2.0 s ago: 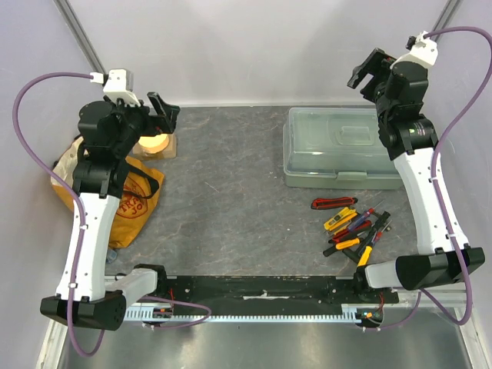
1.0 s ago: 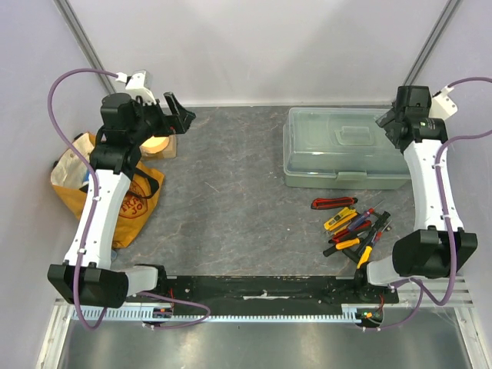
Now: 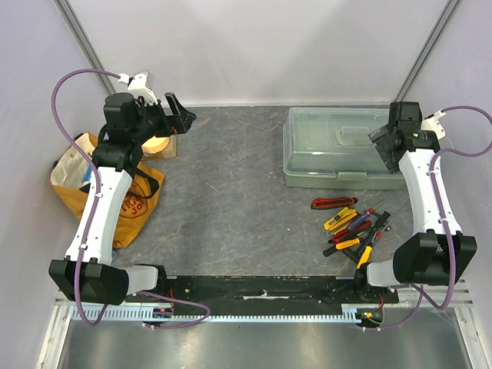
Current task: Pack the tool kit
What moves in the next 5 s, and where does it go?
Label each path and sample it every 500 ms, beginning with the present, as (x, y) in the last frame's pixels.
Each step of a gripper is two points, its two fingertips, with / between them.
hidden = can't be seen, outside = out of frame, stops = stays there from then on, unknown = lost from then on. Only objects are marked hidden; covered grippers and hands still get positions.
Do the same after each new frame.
translucent green toolbox: (347, 148) (345, 146) (299, 139) (253, 152) (242, 155) (242, 155) (237, 152) stops
robot's left gripper: (171, 118)/(193, 115) (167, 119)/(190, 115) (170, 120)/(192, 117) (186, 138)/(205, 133) (201, 151)/(216, 145) (210, 158)/(220, 152) (208, 141)/(213, 139) (199, 137)/(217, 130) (197, 137)/(214, 129) (205, 157)/(219, 147) (208, 158)/(221, 148)
robot's right gripper: (377, 143)/(390, 164) (380, 145)/(387, 156) (336, 121)/(346, 129) (268, 121)/(278, 124) (266, 125)/(287, 132) (269, 152)/(278, 154) (268, 141)/(269, 141) (270, 141)/(286, 151) (275, 145)/(281, 161) (272, 147)/(274, 164) (272, 147)/(270, 164)

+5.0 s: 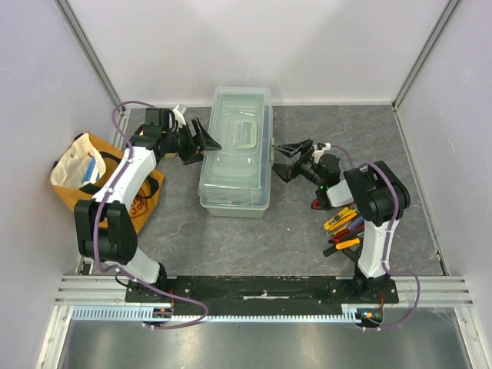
robot's left gripper: (208, 158)/(221, 148) (208, 157)/(221, 148) (209, 156)/(221, 147) (210, 154)/(223, 146) (210, 152)/(224, 145) (210, 151)/(224, 145) (210, 151)/(224, 144) (212, 150)/(227, 143) stops
robot's right gripper: (272, 147)/(270, 164) (270, 150)/(270, 162) (269, 152)/(269, 162) (271, 151)/(270, 161) (270, 151)/(271, 160) (271, 151)/(274, 160) (273, 151)/(276, 160) (276, 153)/(278, 164) (275, 150)/(276, 164) (290, 155)/(302, 170) (281, 155)/(289, 170)

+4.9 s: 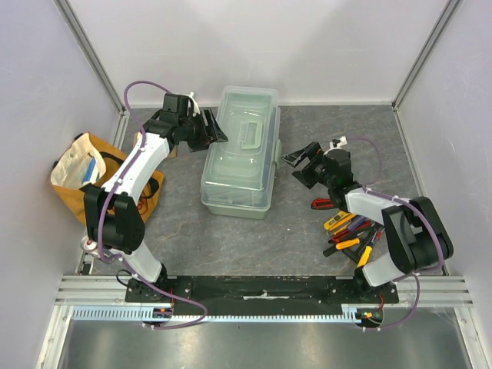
robot's right gripper: (283, 158)/(293, 172) (275, 154)/(281, 169) (275, 147)/(274, 163) (274, 146)/(274, 161) (273, 149)/(276, 162) (272, 148)/(273, 162) (272, 151)/(273, 161) (273, 157)/(276, 166) (277, 162)/(283, 171) (275, 170)/(287, 171) (277, 169)/(287, 168)

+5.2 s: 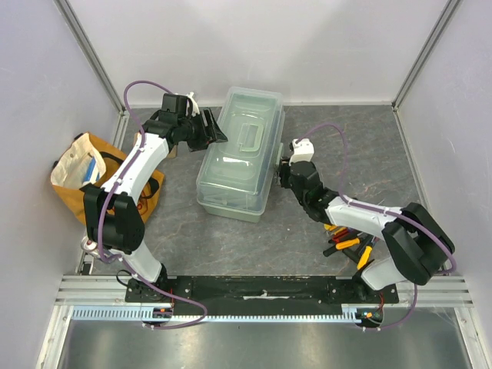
robot's left gripper: (212, 147)/(227, 141) (212, 147)/(227, 141) (210, 139)/(225, 134) (247, 133)/(261, 132) (255, 139)/(268, 137) (267, 144)/(274, 141) (258, 142)/(267, 138) (261, 144)/(272, 141) (267, 146)/(276, 142) (268, 145)/(270, 144) (263, 143)/(263, 143)
robot's right gripper: (279, 167)/(289, 166) (291, 157)/(305, 159) (284, 136)/(301, 141) (276, 134)/(293, 139) (288, 136)/(304, 143) (283, 135)/(297, 142) (275, 130)/(286, 136) (274, 138)/(282, 143) stops

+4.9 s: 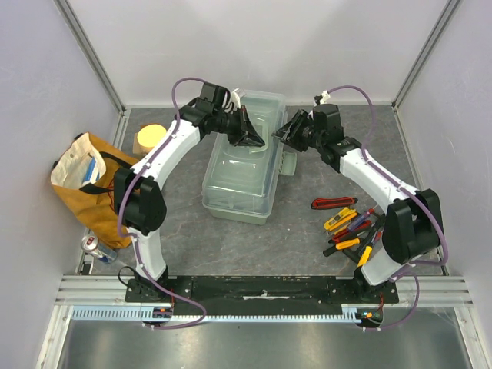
translucent green toolbox: (245, 157) (244, 156) (244, 156) (244, 156) (243, 156) (242, 156) (241, 156) (241, 156) (249, 154) (259, 153) (260, 152)
robot's left gripper: (264, 144)/(264, 144) (260, 137)/(260, 137) (225, 136)/(235, 134) (209, 151)/(223, 148) (212, 153)/(225, 150) (212, 154)/(225, 151) (212, 154)/(225, 151) (212, 154)/(225, 151) (215, 155)/(230, 151) (230, 156)/(247, 149) (222, 125)/(239, 115)
robot's right gripper: (274, 135)/(281, 139) (271, 134)/(280, 140) (273, 127)/(286, 133) (258, 126)/(269, 128) (256, 129)/(266, 131) (254, 130)/(261, 133) (253, 127)/(260, 130) (240, 140)/(247, 142) (251, 139)/(251, 139) (263, 132)/(263, 132) (258, 130)/(258, 130)

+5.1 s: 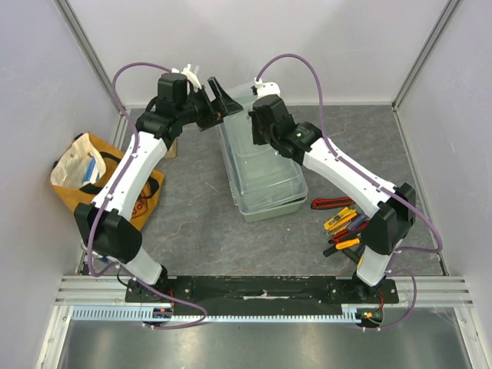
translucent green toolbox: (260, 152) (259, 151) (258, 152) (258, 152) (254, 151) (243, 153) (234, 154) (234, 154) (234, 154) (237, 151) (247, 151)
robot's left gripper: (224, 119)/(241, 108) (238, 121)/(248, 111) (242, 121)/(242, 121) (239, 125)/(239, 125) (230, 123)/(230, 123) (213, 126)/(213, 126) (202, 129)/(202, 129) (203, 129)/(203, 129) (202, 129)/(202, 129) (203, 127)/(203, 127) (196, 128)/(196, 128)
robot's right gripper: (257, 130)/(257, 130) (248, 130)/(248, 130) (241, 134)/(243, 133) (236, 125)/(260, 117) (296, 111)/(316, 117) (277, 139)/(293, 140) (284, 150)/(299, 151) (281, 180)/(290, 179) (281, 187)/(284, 186) (291, 182)/(291, 182) (309, 184)/(309, 184)

